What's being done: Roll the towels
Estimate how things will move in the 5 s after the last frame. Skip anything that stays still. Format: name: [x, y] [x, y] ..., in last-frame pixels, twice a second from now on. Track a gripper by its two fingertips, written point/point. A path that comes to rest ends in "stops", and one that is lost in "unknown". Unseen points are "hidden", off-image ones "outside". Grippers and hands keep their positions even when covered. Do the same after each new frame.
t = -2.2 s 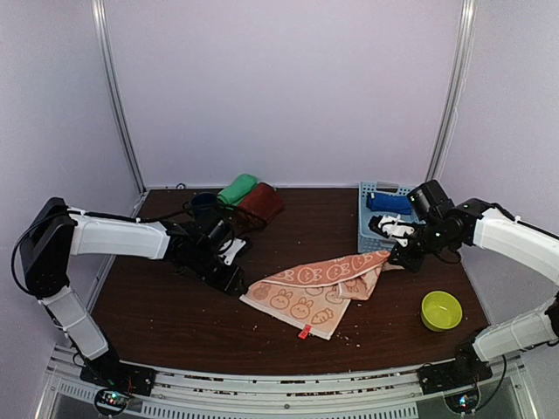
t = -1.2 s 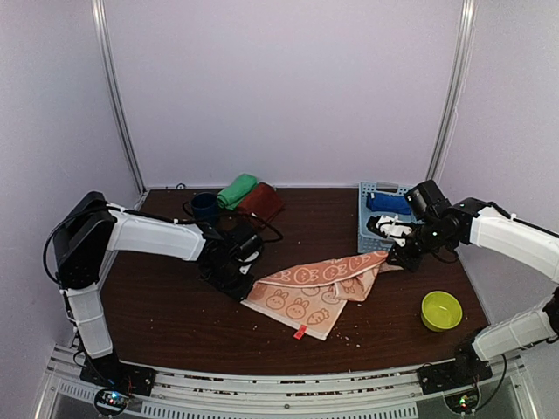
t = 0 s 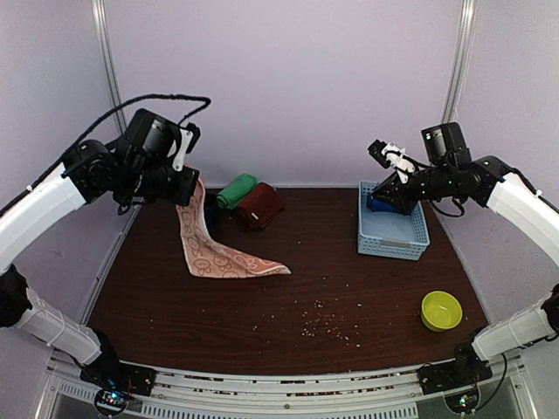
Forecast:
orange rabbit-print towel: [215, 250] [227, 269] [225, 268] [235, 258] [255, 244] [270, 262] [276, 304] [261, 295] [252, 280] stops
left gripper: [186, 205]/[190, 203] [187, 269]/[191, 266] [183, 267]/[187, 264] [174, 250]/[177, 247] [160, 231]/[163, 227] [161, 233]/[163, 229] [177, 247]/[179, 244] [181, 241]/[189, 240] [171, 256]/[184, 252] [167, 275]/[178, 271] [170, 282]/[176, 280]
right gripper: [370, 195]/[381, 203] [329, 251]/[343, 255] [284, 269]/[292, 274] [294, 235]/[297, 239] [335, 199]/[337, 203] [374, 221]/[376, 225] [369, 256]/[371, 260] [348, 247]/[354, 251] [334, 273]/[345, 275] [328, 309]/[339, 309] [329, 322]/[338, 324]

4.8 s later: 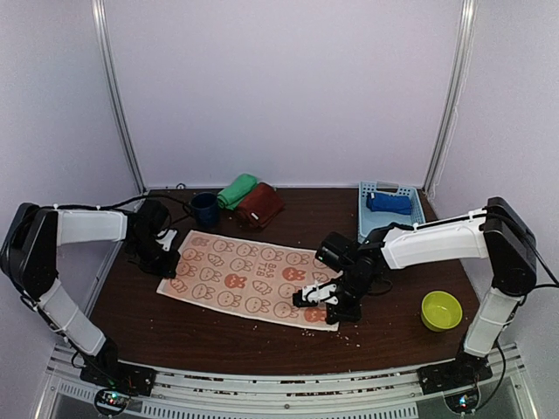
orange rabbit-print towel: [252, 280] [257, 283] [270, 292] [276, 294] [276, 294] [277, 296] [276, 305] stops
left gripper: [168, 278]/[176, 277] [170, 293]/[175, 291] [165, 304]/[171, 302] [171, 307]/[178, 305] [183, 314]/[191, 313] [187, 327]/[192, 325] [180, 342]/[184, 339] [177, 276]/[186, 270] [174, 260]/[184, 257] [177, 260]/[188, 259] [183, 268]/[192, 266]
right gripper: [326, 321]/[337, 322] [339, 324]/[344, 327] [361, 324]/[367, 328] [368, 320]/[375, 325] [367, 314]/[373, 318] [367, 323]/[372, 326] [372, 332]/[377, 335] [364, 278]/[372, 282] [361, 265]/[369, 270] [379, 254]/[387, 257] [353, 259]/[360, 262]

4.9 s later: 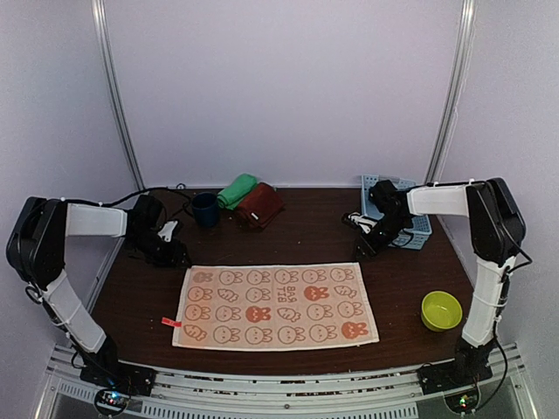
orange rabbit-print towel: [275, 307] [275, 307] [275, 307] [275, 307] [275, 306] [276, 296] [277, 287] [277, 287] [277, 293] [276, 300] [275, 306]
left gripper: [183, 267]/[191, 265] [185, 271]/[193, 268] [186, 271]/[194, 268] [188, 270]/[194, 268] [191, 267]/[195, 265] [189, 258]/[193, 256] [188, 251]/[192, 248] [186, 255]/[190, 253] [183, 267]/[187, 265] [180, 278]/[184, 276] [177, 290]/[182, 288]
right gripper: [354, 258]/[361, 261] [352, 265]/[359, 268] [352, 266]/[356, 269] [352, 266]/[356, 269] [352, 264]/[357, 266] [355, 249]/[359, 252] [357, 239]/[361, 241] [360, 243]/[363, 246] [362, 256]/[366, 259] [365, 270]/[369, 272] [367, 282]/[370, 285]

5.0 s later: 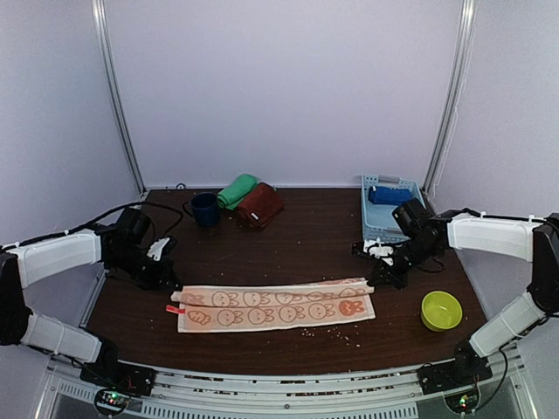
orange rabbit-print towel: [275, 306] [273, 308] [274, 311] [273, 311] [273, 311] [273, 310] [278, 307] [282, 304] [282, 304] [287, 293] [290, 285]
left gripper: [177, 291]/[182, 289] [178, 307]/[183, 305] [180, 313]/[184, 311] [176, 301]/[183, 300] [184, 291]/[194, 289] [188, 293]/[195, 292] [185, 289]/[193, 288] [182, 285]/[190, 284] [186, 294]/[192, 293] [196, 285]/[201, 284] [201, 274]/[206, 273]
right gripper: [367, 283]/[370, 285] [366, 298]/[369, 301] [366, 309]/[369, 312] [369, 318]/[375, 321] [352, 290]/[358, 294] [351, 285]/[356, 287] [351, 263]/[358, 266] [350, 240]/[360, 245] [355, 270]/[361, 273] [361, 273]/[365, 276] [365, 270]/[369, 273]

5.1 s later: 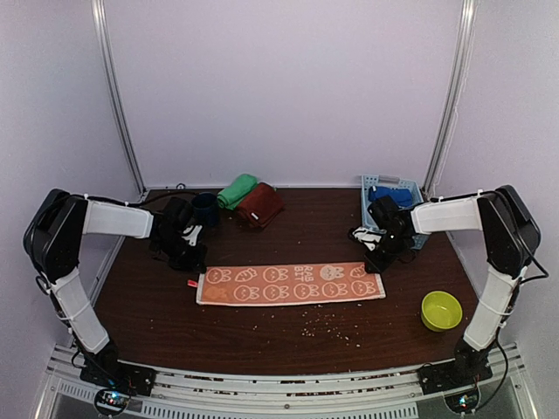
orange rabbit-print towel: [290, 285] [290, 285] [290, 285] [290, 285] [290, 284] [294, 283] [299, 283] [313, 279] [317, 277] [304, 278] [291, 281]
left gripper: [201, 273]/[206, 271] [190, 252]/[198, 246] [190, 269]/[200, 263] [189, 283]/[199, 275] [187, 285]/[197, 278] [186, 285]/[196, 279] [186, 286]/[195, 280] [193, 293]/[203, 287] [206, 296]/[215, 289] [208, 296]/[217, 288] [211, 295]/[219, 287]
right gripper: [365, 270]/[369, 272] [372, 263]/[380, 267] [374, 274]/[379, 279] [374, 279]/[377, 285] [372, 279]/[376, 283] [376, 275]/[379, 278] [381, 269]/[384, 273] [391, 255]/[394, 259] [384, 240]/[387, 243] [345, 250]/[348, 254] [303, 262]/[307, 265]

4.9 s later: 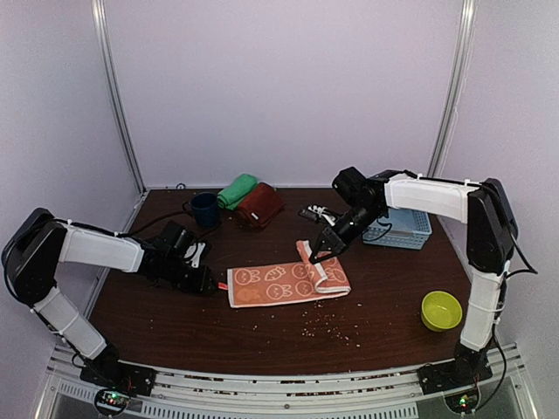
orange rabbit-print towel: [293, 281] [286, 283] [283, 283] [281, 283] [278, 283] [275, 283] [273, 283] [270, 283] [267, 283] [265, 283] [262, 283]
left gripper: [210, 294]/[218, 287] [215, 296]/[223, 285] [224, 297]/[232, 288] [224, 296]/[233, 288] [224, 294]/[233, 288] [224, 294]/[233, 288] [224, 294]/[233, 288] [216, 298]/[224, 290] [207, 302]/[216, 292] [201, 304]/[210, 293] [199, 304]/[208, 293]
right gripper: [309, 259]/[313, 263] [281, 271]/[284, 275] [262, 270]/[266, 274] [255, 275]/[258, 279] [248, 279]/[251, 282] [243, 281]/[246, 284] [238, 282]/[242, 285] [235, 282]/[239, 285] [232, 281]/[236, 285] [228, 281]/[232, 286] [223, 282]/[227, 286]

